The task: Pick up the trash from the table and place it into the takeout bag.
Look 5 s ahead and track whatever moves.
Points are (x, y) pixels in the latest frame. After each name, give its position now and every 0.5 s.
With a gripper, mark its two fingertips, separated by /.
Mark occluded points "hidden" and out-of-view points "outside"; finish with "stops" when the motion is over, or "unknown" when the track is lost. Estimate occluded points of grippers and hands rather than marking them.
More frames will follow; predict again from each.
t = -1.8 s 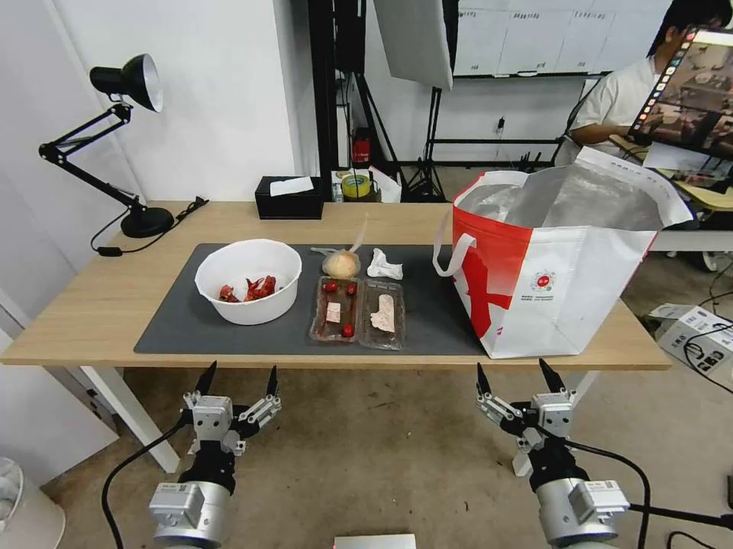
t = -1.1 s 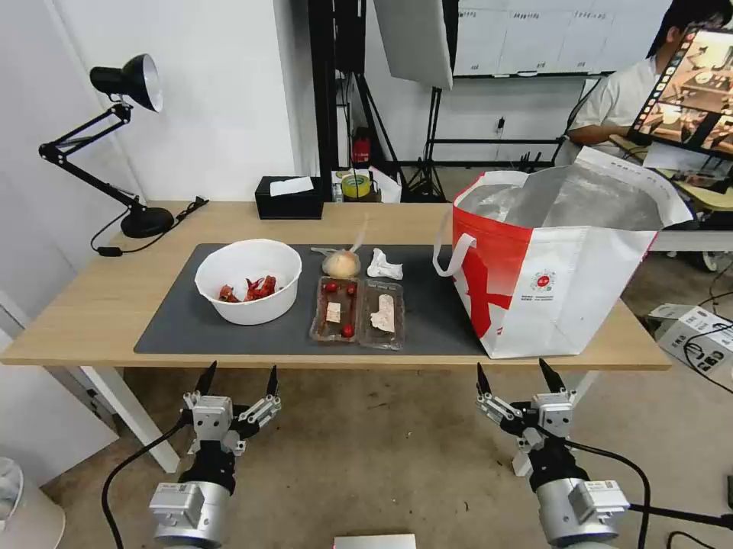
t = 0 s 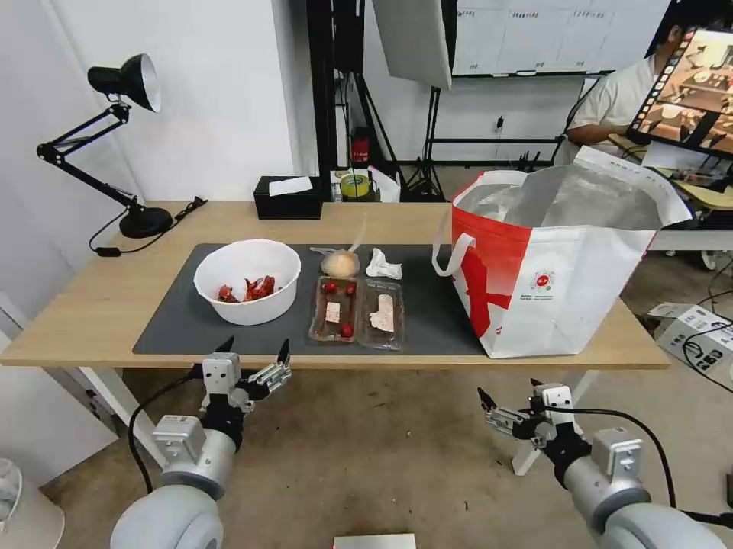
robot's left gripper: (231, 340)/(288, 341) (231, 348)/(288, 348) (232, 351)/(289, 352) (229, 350)/(286, 352) (223, 353)/(280, 355) (217, 356)/(274, 358) (202, 364)/(260, 365) (194, 364)/(252, 365) (192, 366)/(250, 367) stops
robot's right gripper: (534, 384)/(480, 392) (518, 362)/(466, 371) (506, 344)/(456, 355) (497, 346)/(457, 339) (470, 330)/(472, 293) (446, 338)/(448, 299) (398, 351)/(399, 310) (372, 360)/(370, 320) (368, 354)/(366, 314) stops

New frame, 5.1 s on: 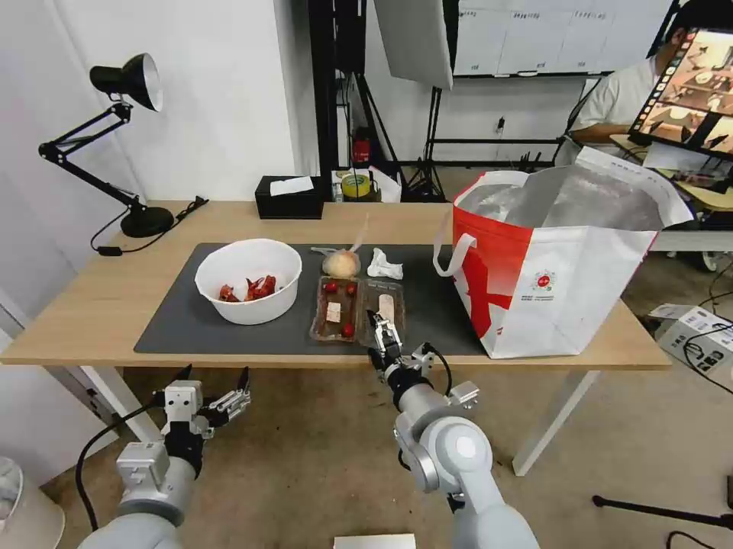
clear plastic clamshell box: (359, 312) (359, 312) (359, 311) (358, 309) (344, 306) (335, 307) stops
robot's left gripper: (189, 369)/(248, 369) (184, 371)/(244, 370) (183, 375)/(244, 375) (176, 376)/(239, 375) (173, 375)/(237, 376) (170, 365)/(234, 368) (164, 365)/(229, 368) (168, 362)/(231, 367) (173, 359)/(235, 367) stops
robot's right gripper: (370, 353)/(368, 313) (374, 349)/(371, 311) (376, 343)/(373, 305) (378, 336)/(371, 299) (362, 325)/(352, 289) (342, 327)/(327, 291) (372, 271)/(341, 251) (357, 243)/(332, 255) (330, 262)/(327, 264) (327, 279)/(327, 279) (331, 282)/(331, 283)

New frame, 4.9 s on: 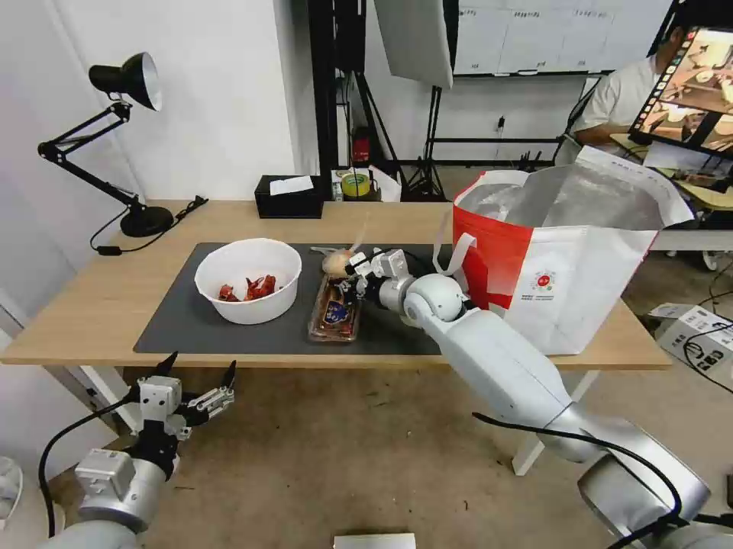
robot's left gripper: (174, 356)/(235, 364) (178, 353)/(239, 360) (228, 333)/(277, 338) (265, 331)/(299, 320) (266, 340)/(296, 323) (267, 326)/(295, 309) (286, 323)/(315, 306) (296, 325)/(325, 310) (308, 323)/(336, 307) (314, 320)/(342, 303) (318, 320)/(346, 304)
robot's right gripper: (331, 283)/(331, 283) (332, 259)/(332, 259) (358, 257)/(358, 257) (355, 261)/(355, 261) (334, 271)/(334, 271) (334, 276)/(334, 276) (337, 275)/(337, 275) stops

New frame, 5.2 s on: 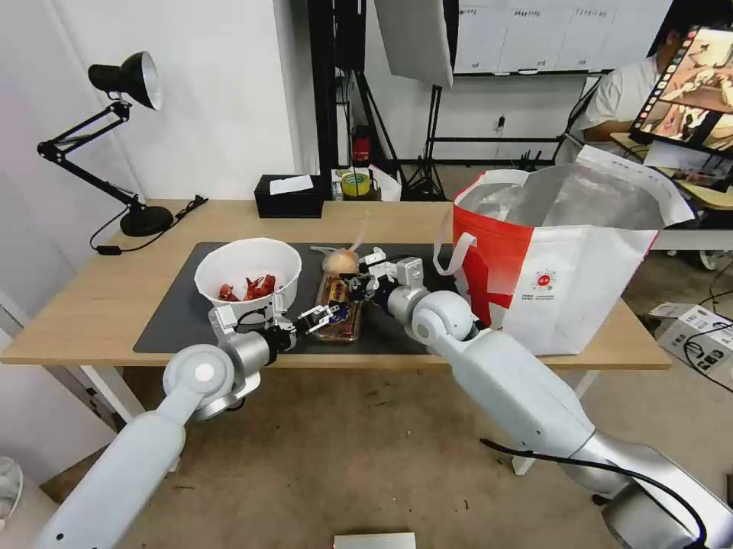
clear plastic clamshell box: (338, 308) (340, 308) (346, 307) (348, 307) (346, 305) (348, 304) (351, 299) (355, 278) (360, 254) (368, 208) (442, 137)
robot's left gripper: (318, 320)/(346, 303) (321, 320)/(346, 304) (331, 315)/(340, 309) (335, 314)/(335, 314) (333, 311)/(333, 311) (335, 312)/(335, 312) (337, 304)/(337, 304) (342, 300)/(342, 300) (343, 273)/(343, 272) (353, 215)/(353, 215) (425, 148)/(425, 148)
robot's right gripper: (343, 276)/(343, 277) (343, 276)/(343, 276) (345, 273)/(345, 273) (348, 272)/(347, 272) (358, 265)/(357, 265) (397, 285)/(396, 285) (455, 313)/(455, 313) (497, 352)/(496, 352) (506, 378)/(485, 380) (521, 385)/(471, 389) (521, 387)/(468, 391)

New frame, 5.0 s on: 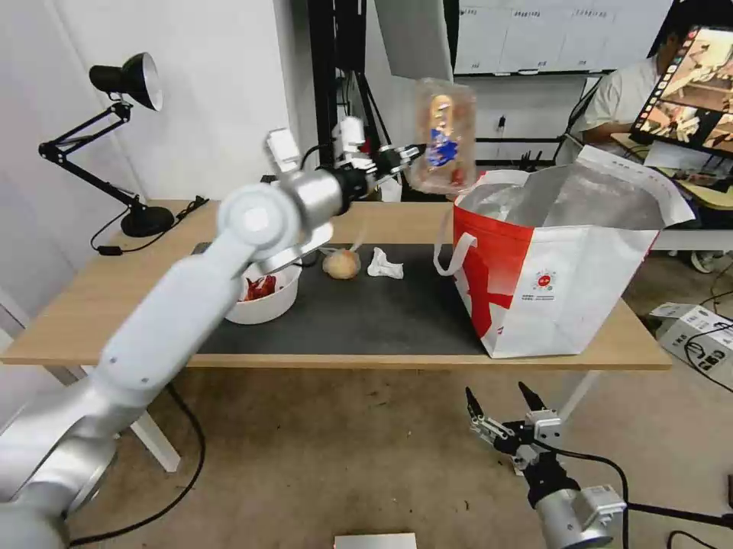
clear plastic clamshell box: (442, 137) (499, 134) (513, 170) (520, 193) hidden hidden hidden hidden hidden hidden hidden
robot's left gripper: (425, 148)/(425, 148) (482, 142)/(482, 142) (508, 180)/(508, 180) (506, 202)/(506, 202) (503, 193)/(528, 187) (448, 181)/(497, 168) (361, 206)/(404, 208) (280, 261)/(322, 283) (247, 289)/(292, 312) (202, 345)/(250, 359) (194, 346)/(244, 355)
robot's right gripper: (521, 387)/(468, 391) (510, 396)/(457, 401) (509, 398)/(457, 403) (507, 399)/(455, 403) (505, 400)/(453, 404) (497, 398)/(445, 405) (496, 390)/(444, 396) (490, 389)/(439, 395) (507, 383)/(453, 388) (517, 382)/(461, 386) (519, 382)/(464, 389)

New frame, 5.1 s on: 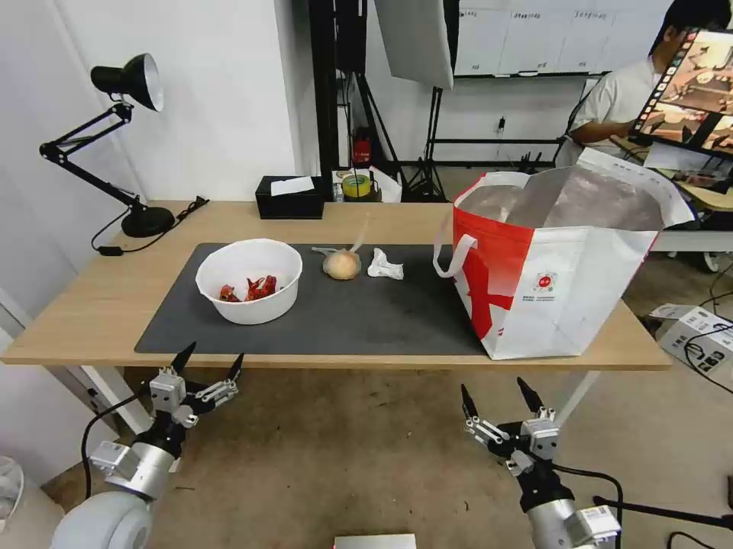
robot's right gripper: (519, 382)/(464, 389) (477, 350)/(426, 365) (443, 304)/(398, 324) (416, 289)/(372, 304) (419, 274)/(374, 278) (421, 267)/(378, 264) (411, 257)/(369, 254) (407, 260)/(366, 257) (411, 259)/(372, 258) (408, 261)/(370, 261) (402, 263)/(373, 262)

